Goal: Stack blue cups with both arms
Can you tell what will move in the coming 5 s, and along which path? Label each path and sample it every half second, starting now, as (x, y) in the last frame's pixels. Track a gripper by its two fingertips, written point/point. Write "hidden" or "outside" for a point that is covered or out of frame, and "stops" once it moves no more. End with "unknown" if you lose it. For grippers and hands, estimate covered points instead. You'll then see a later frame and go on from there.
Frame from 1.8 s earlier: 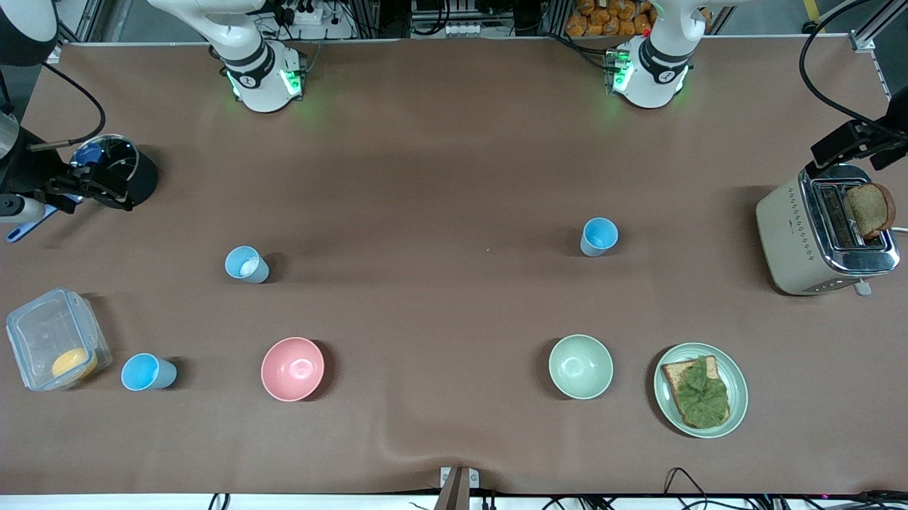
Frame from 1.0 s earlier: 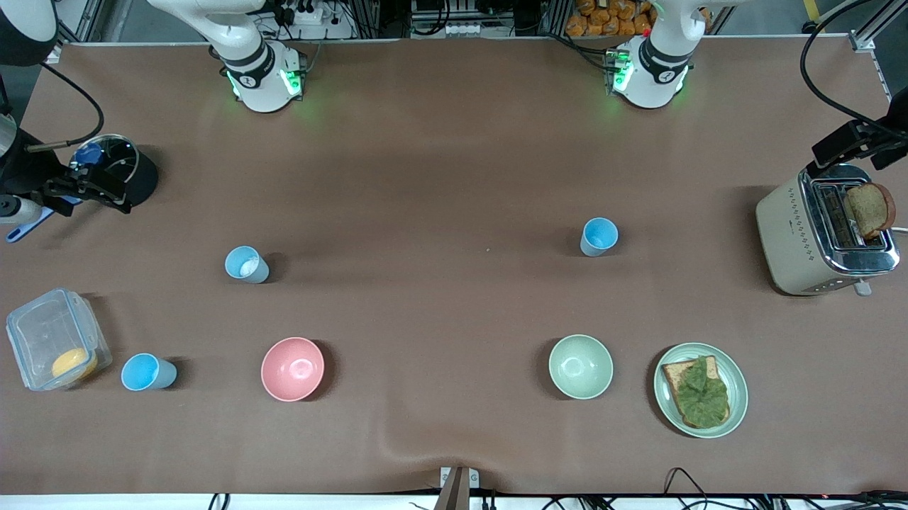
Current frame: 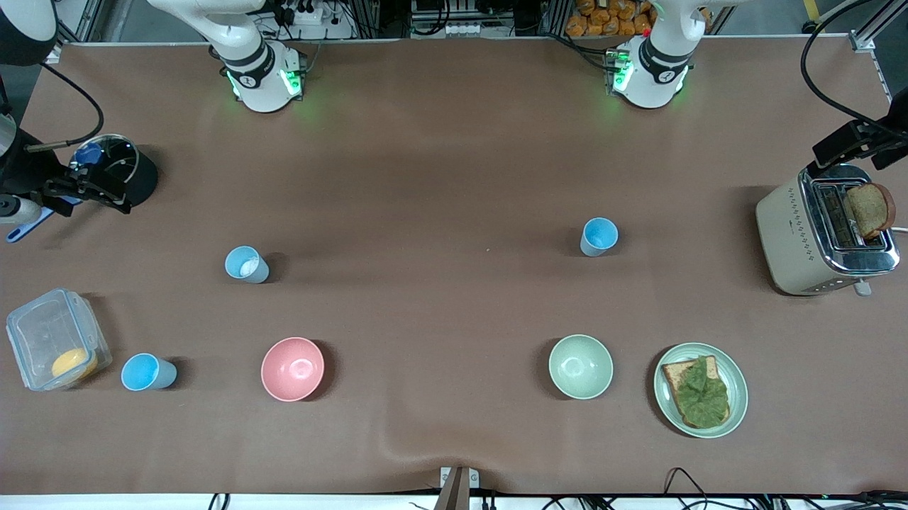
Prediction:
pale blue cup: (247, 265) (247, 265) (247, 265) (247, 265) (247, 265) (247, 265) (247, 265) (247, 265) (248, 264) (252, 261) (289, 254)
robot's left gripper: (812, 174)/(872, 165) (812, 174)/(872, 165) (812, 174)/(872, 165) (812, 174)/(872, 165) (812, 174)/(872, 165) (812, 174)/(872, 165) (812, 174)/(872, 165) (812, 174)/(872, 165) (811, 174)/(870, 165) (811, 174)/(871, 166) (793, 191)/(850, 183)
robot's right gripper: (73, 212)/(127, 209) (77, 210)/(130, 208) (77, 211)/(131, 208) (79, 212)/(133, 209) (79, 212)/(132, 209) (123, 231)/(169, 230) (149, 249)/(189, 249) (193, 264)/(231, 261) (225, 271)/(238, 270) (229, 270)/(230, 270) (267, 255)/(269, 255)

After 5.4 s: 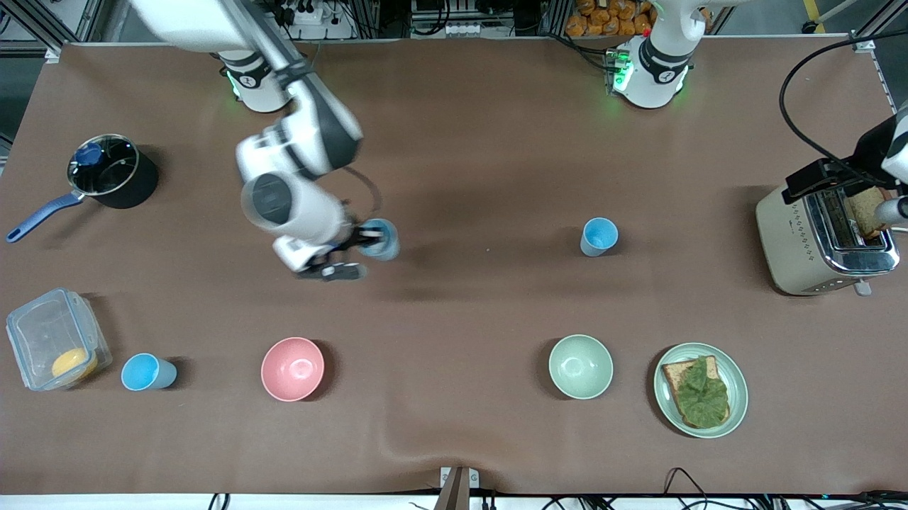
pale blue cup: (377, 239) (436, 242) stops
robot's left gripper: (787, 199)/(843, 191) (745, 220)/(796, 215) (692, 235)/(738, 232) (627, 242)/(672, 237) (574, 241)/(615, 239) (558, 227)/(596, 227) (561, 221)/(595, 222) (567, 221)/(594, 222) (585, 228)/(608, 231) (592, 229)/(595, 229) (593, 230)/(595, 231)
robot's right gripper: (364, 242)/(366, 242) (422, 243)/(424, 243) (410, 243)/(433, 247) (324, 244)/(368, 251) (189, 242)/(237, 242) (110, 211)/(164, 212) (101, 222)/(148, 223) (86, 217)/(134, 217) (69, 211)/(120, 213) stops

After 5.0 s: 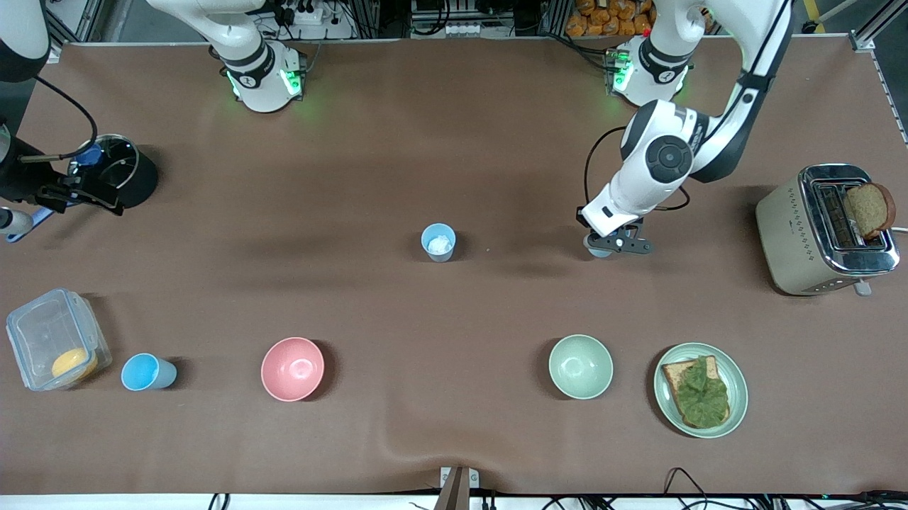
bright blue cup: (600, 238) (575, 233) (515, 220) (466, 225) (447, 225) (441, 224) (441, 230) stops
robot's left gripper: (593, 230)/(595, 231) (567, 222)/(569, 223) (500, 205)/(501, 205) (455, 214)/(456, 214) (429, 216)/(431, 216) (426, 217)/(427, 217) (424, 219)/(425, 219) (420, 221)/(428, 220) (419, 227)/(438, 225) (471, 231)/(518, 225) (586, 214)/(636, 207)

